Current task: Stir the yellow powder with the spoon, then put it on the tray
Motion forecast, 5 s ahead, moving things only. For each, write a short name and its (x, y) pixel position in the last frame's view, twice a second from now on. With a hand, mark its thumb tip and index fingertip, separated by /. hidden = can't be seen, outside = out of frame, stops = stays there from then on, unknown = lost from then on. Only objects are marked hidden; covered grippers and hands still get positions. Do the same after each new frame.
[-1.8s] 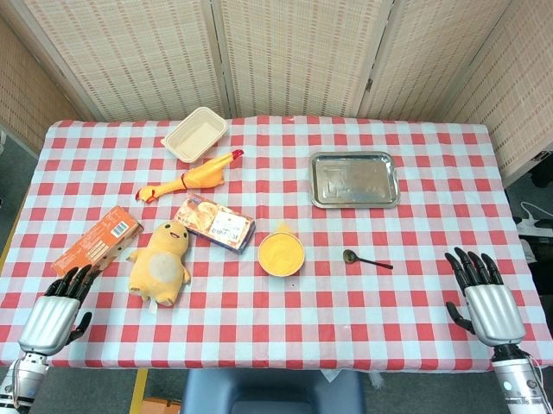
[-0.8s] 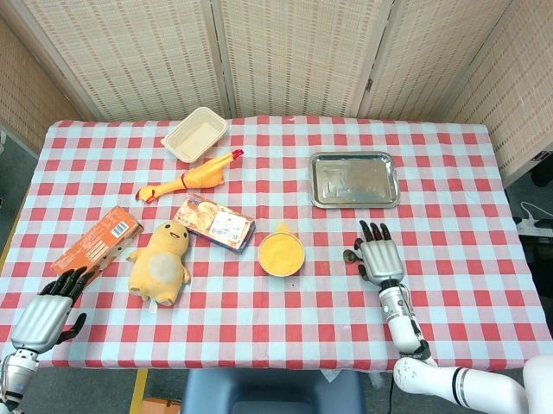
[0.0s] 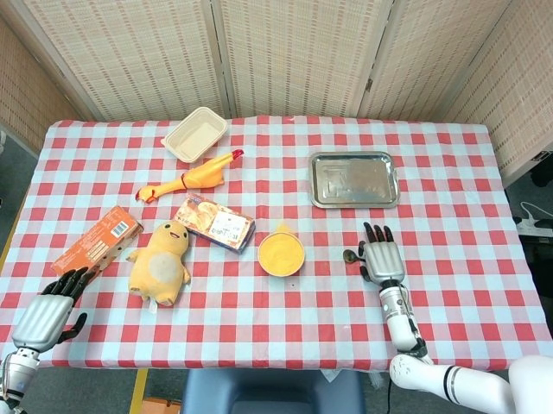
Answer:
black spoon: (366, 260) (366, 260) (366, 260) (365, 260) (361, 256) (320, 245) (295, 247) (293, 247) stops
right robot hand: (362, 267)/(360, 255) (363, 265)/(361, 256) (362, 264)/(361, 257) (360, 264)/(359, 257) (356, 260)/(355, 252) (315, 248)/(314, 240) (291, 251)/(288, 241) (299, 253)/(296, 240) (318, 257)/(316, 246) (318, 260)/(316, 250) (316, 260)/(314, 252)

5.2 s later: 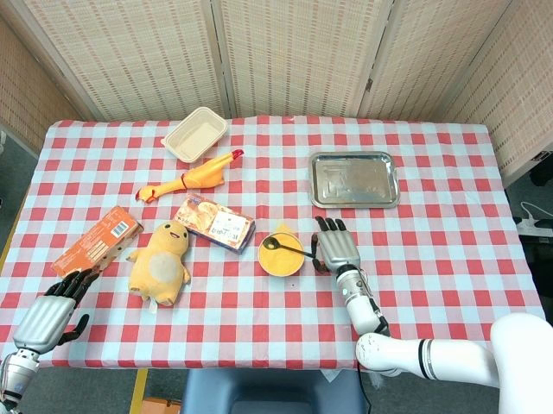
right robot hand: (315, 260)/(314, 252) (314, 260)/(313, 253) (312, 259)/(312, 251) (312, 256)/(311, 250) (311, 253)/(310, 245) (313, 247)/(311, 239) (312, 243)/(311, 235) (313, 251)/(312, 243) (318, 247)/(317, 240) (320, 248)/(319, 241) (322, 255)/(321, 248)

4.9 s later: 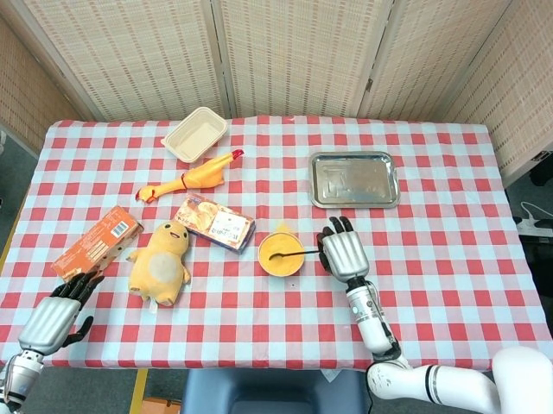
black spoon: (295, 254) (297, 258) (297, 252) (294, 255) (292, 256) (291, 247) (293, 242) (289, 248) (288, 247) (299, 234) (339, 191)
right robot hand: (321, 254)/(321, 248) (325, 258)/(325, 250) (324, 250)/(323, 243) (322, 254)/(320, 246) (319, 254)/(318, 247) (318, 247)/(317, 240) (320, 244)/(320, 236) (316, 250)/(315, 242) (317, 247)/(316, 239) (327, 236)/(327, 229) (363, 198)/(364, 190)

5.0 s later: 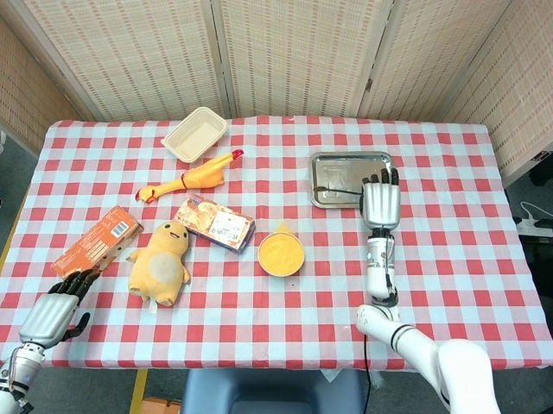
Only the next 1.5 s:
black spoon: (338, 191) (351, 192) stops
right robot hand: (362, 198)/(363, 190) (372, 201)/(374, 193) (373, 200)/(384, 157) (388, 282)/(382, 231)

